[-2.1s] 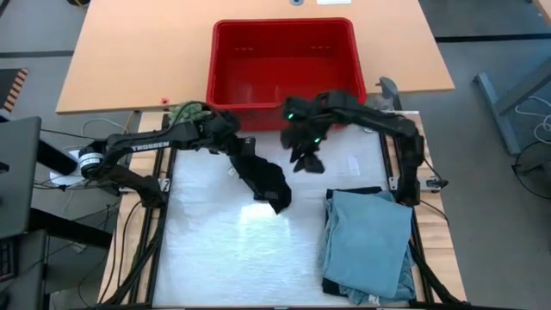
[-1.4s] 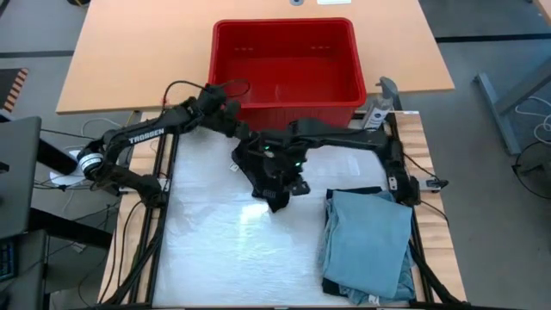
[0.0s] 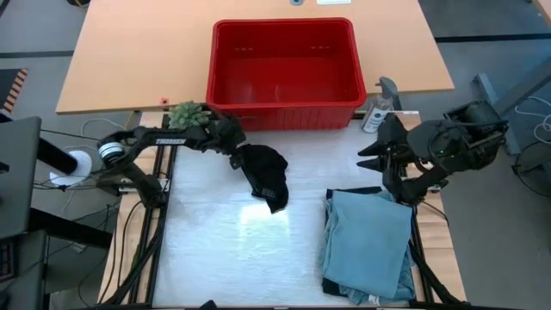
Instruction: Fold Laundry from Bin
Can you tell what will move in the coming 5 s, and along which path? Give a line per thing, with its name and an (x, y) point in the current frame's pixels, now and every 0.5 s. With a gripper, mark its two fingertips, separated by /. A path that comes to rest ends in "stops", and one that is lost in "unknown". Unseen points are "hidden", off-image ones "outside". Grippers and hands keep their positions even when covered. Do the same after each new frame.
black boxer shorts: (265, 175) (266, 177) (272, 172) (264, 160) (257, 147) (252, 139) (251, 139) (251, 139) (251, 138) (281, 175) (296, 192)
robot's left gripper: (238, 143)/(243, 153) (239, 164)/(240, 165) (255, 149)/(255, 149) (243, 110)/(243, 110) (242, 105)/(242, 105) (242, 106)/(242, 106) (242, 104)/(242, 104) (242, 105)/(242, 105) (242, 105)/(242, 105) (241, 141)/(243, 147) (254, 159)/(253, 175)
robot's right gripper: (357, 165)/(359, 156) (359, 171)/(360, 162) (349, 152)/(352, 142) (301, 164)/(303, 154) (284, 161)/(286, 152) (276, 160)/(281, 146) (266, 170)/(272, 156) (260, 158)/(266, 146) (263, 160)/(263, 160) (301, 177)/(302, 177) (321, 209)/(321, 209)

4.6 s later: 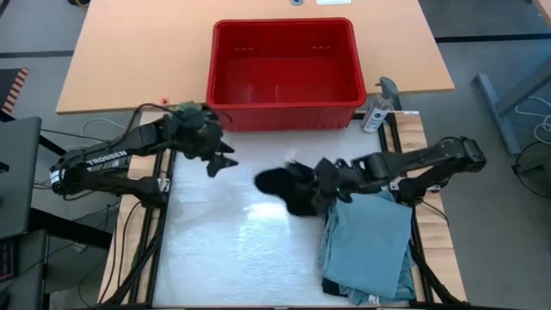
black boxer shorts: (291, 188) (297, 194) (302, 200) (304, 203) (305, 205) (305, 205) (304, 205) (306, 205) (307, 205) (309, 205) (305, 202)
robot's left gripper: (236, 150)/(239, 160) (266, 165)/(264, 181) (298, 165)/(290, 179) (295, 176)/(285, 188) (292, 195)/(281, 207) (282, 180)/(275, 197) (277, 191)/(273, 207) (296, 203)/(288, 216) (300, 202)/(292, 214) (302, 190)/(298, 196) (285, 181)/(285, 181)
robot's right gripper: (311, 187)/(311, 186) (326, 223)/(326, 223) (339, 242)/(339, 242) (345, 245)/(345, 245) (344, 243)/(344, 243) (344, 244)/(344, 244) (344, 243)/(344, 242) (345, 243)/(345, 243) (345, 243)/(345, 243) (345, 243)/(345, 243) (337, 232)/(337, 232)

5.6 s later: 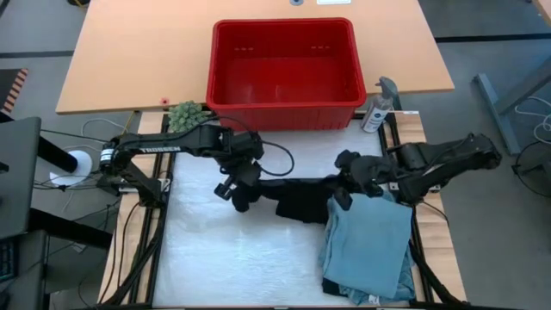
black boxer shorts: (292, 196) (282, 203) (279, 210) (281, 211) (283, 209) (287, 205) (292, 201) (294, 196) stops
robot's left gripper: (251, 184)/(251, 184) (252, 195)/(252, 195) (249, 197)/(246, 202) (265, 201)/(261, 208) (270, 210)/(269, 218) (263, 209)/(263, 217) (266, 199)/(267, 207) (272, 197)/(272, 206) (273, 192)/(271, 208) stops
robot's right gripper: (326, 185)/(326, 185) (314, 203)/(314, 203) (313, 205)/(313, 205) (312, 202)/(312, 202) (311, 198)/(311, 198) (317, 181)/(318, 181) (327, 173)/(327, 173) (324, 166)/(324, 166) (322, 167)/(322, 167) stops

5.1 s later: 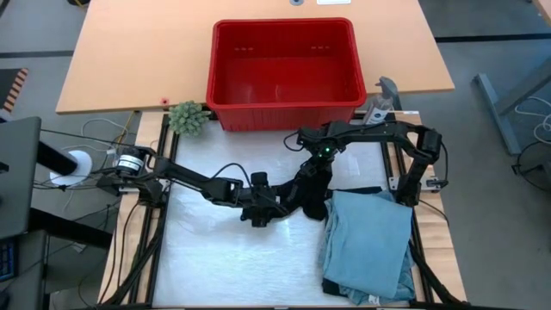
black boxer shorts: (294, 196) (294, 196) (294, 196) (294, 196) (291, 195) (286, 187) (272, 165) (261, 175) (257, 189) (255, 185) (256, 206)
robot's left gripper: (275, 192)/(275, 209) (277, 187)/(278, 204) (273, 186)/(276, 202) (272, 189)/(275, 203) (272, 197)/(273, 200) (265, 186)/(265, 186) (231, 154)/(231, 154) (213, 167)/(213, 167) (199, 166)/(199, 166) (196, 165)/(196, 166) (193, 168)/(193, 168)
robot's right gripper: (319, 168)/(319, 168) (319, 168)/(319, 168) (319, 168)/(319, 168) (318, 168)/(318, 168) (317, 168)/(317, 168) (314, 160)/(314, 159) (317, 127)/(317, 127) (310, 159)/(310, 159) (305, 177)/(305, 177) (310, 174)/(310, 174) (319, 192)/(319, 190)

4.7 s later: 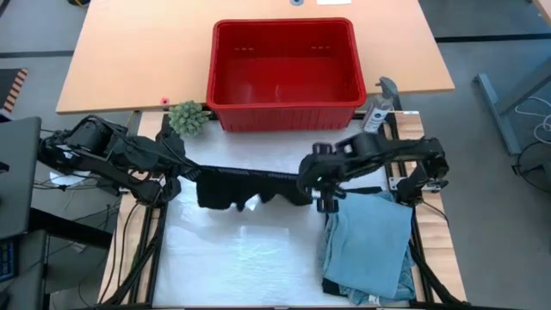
black boxer shorts: (254, 187) (257, 219) (259, 251) (257, 263) (248, 243) (247, 226) (249, 208) (259, 196) stops
robot's left gripper: (197, 167)/(197, 167) (194, 169)/(194, 169) (204, 217)/(204, 217) (195, 260)/(195, 260) (190, 230)/(190, 230) (193, 199)/(193, 199) (200, 181)/(200, 181) (207, 172)/(210, 177) (222, 183)/(227, 189) (236, 208)/(237, 208) (238, 221)/(238, 221)
robot's right gripper: (314, 185)/(314, 184) (314, 192)/(314, 192) (316, 226)/(316, 226) (314, 278)/(314, 277) (302, 236)/(302, 235) (288, 202)/(288, 202) (282, 174)/(282, 174) (286, 162)/(289, 156) (287, 154)/(295, 146) (284, 157)/(289, 149) (255, 174)/(257, 163)

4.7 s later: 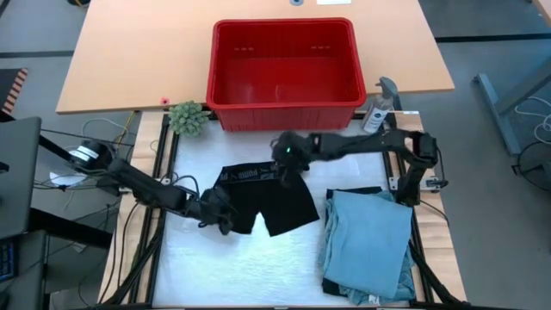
robot's left gripper: (236, 212)/(236, 213) (238, 229)/(238, 229) (238, 238)/(238, 238) (238, 239)/(238, 239) (238, 240)/(238, 240) (237, 241)/(237, 241) (237, 241)/(237, 241) (240, 236)/(240, 236) (238, 203)/(238, 203) (234, 180)/(234, 180) (234, 183)/(234, 183)
robot's right gripper: (276, 171)/(278, 161) (245, 182)/(246, 171) (230, 205)/(228, 195) (233, 164)/(236, 154) (241, 157)/(244, 148) (264, 207)/(260, 198) (265, 162)/(265, 154) (282, 171)/(282, 166) (296, 189)/(296, 188) (296, 186)/(296, 186) (305, 188)/(305, 188)

